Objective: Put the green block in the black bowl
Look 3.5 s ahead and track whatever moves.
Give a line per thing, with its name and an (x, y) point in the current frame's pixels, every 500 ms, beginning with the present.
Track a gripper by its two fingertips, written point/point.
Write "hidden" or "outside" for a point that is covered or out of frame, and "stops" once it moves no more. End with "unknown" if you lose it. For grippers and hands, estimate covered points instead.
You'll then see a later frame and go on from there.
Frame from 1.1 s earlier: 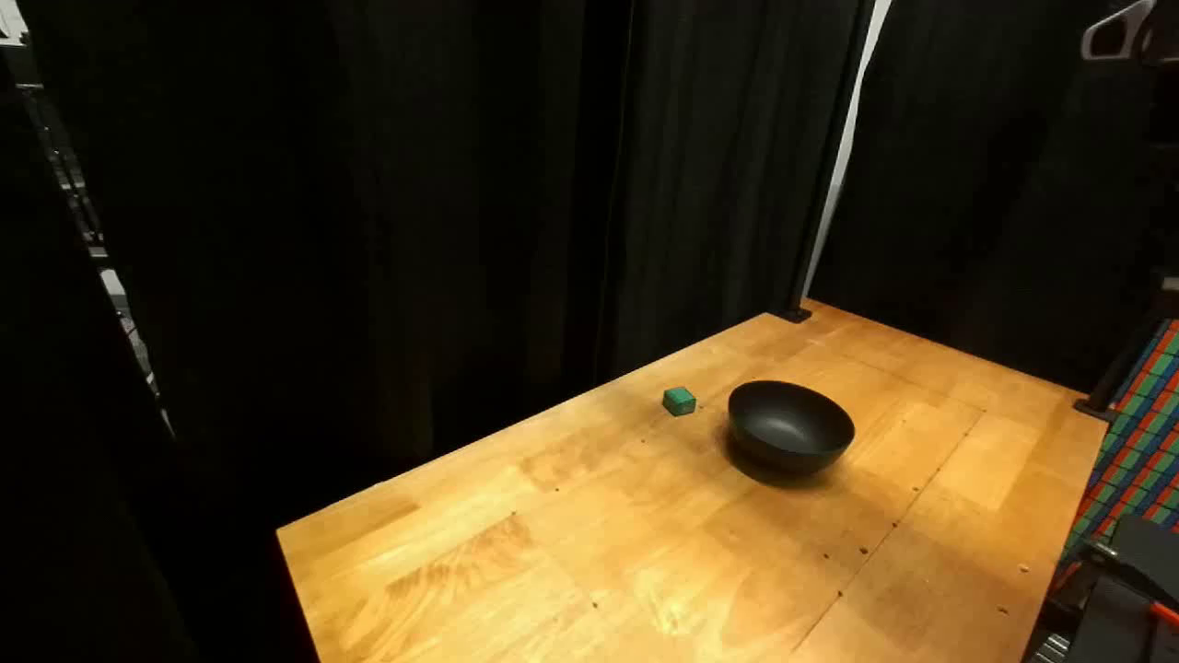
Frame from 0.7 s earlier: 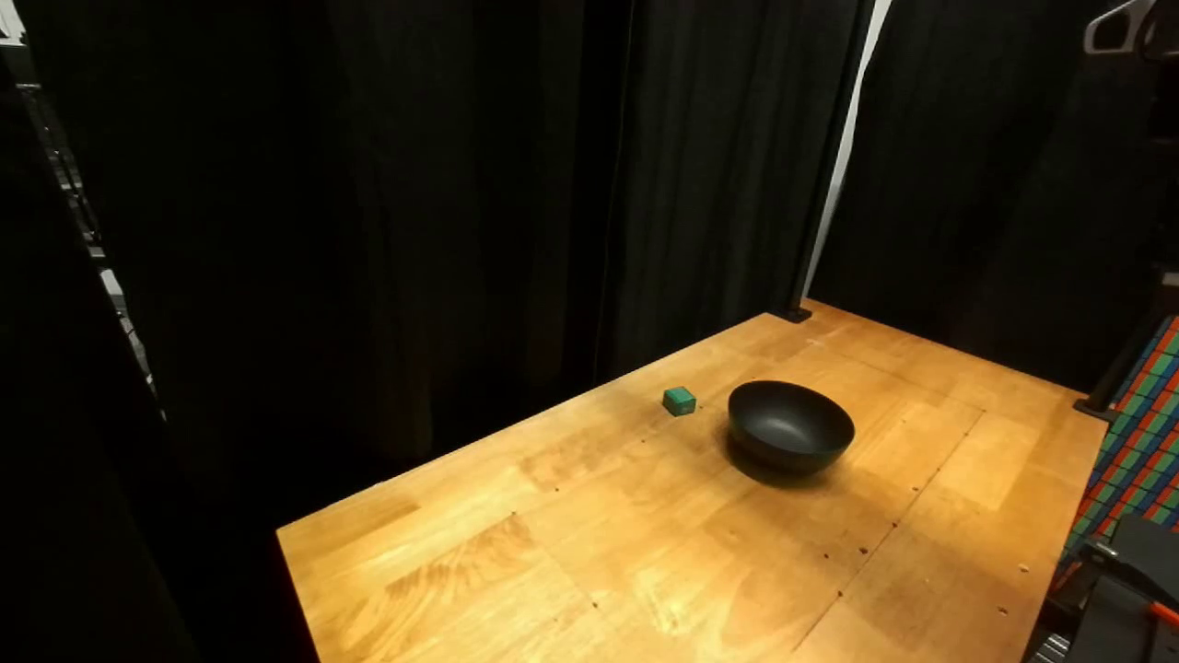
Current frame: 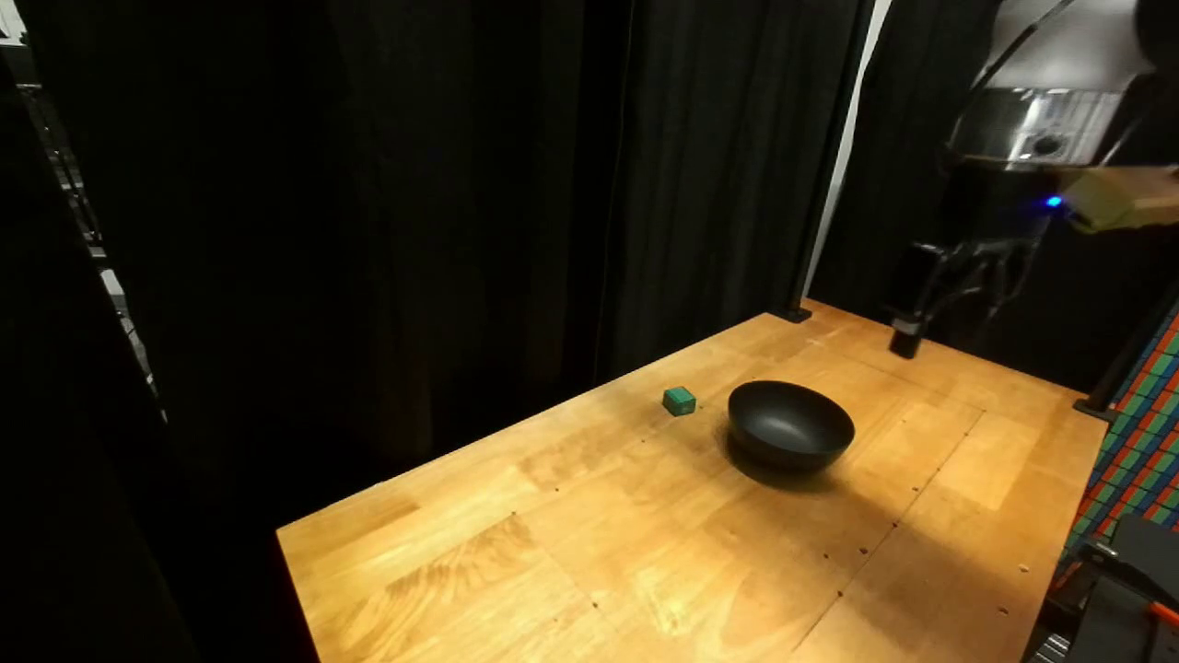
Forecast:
green block: (678, 402) (678, 402) (678, 402) (678, 402) (678, 402) (677, 400) (672, 384) (720, 359)
gripper: (963, 338)/(906, 354) (804, 370)/(745, 369) (737, 364)/(683, 358) (722, 381)/(670, 373) (711, 399)/(660, 388) (692, 406)/(659, 398) (686, 402)/(662, 396) (719, 349)/(694, 344)

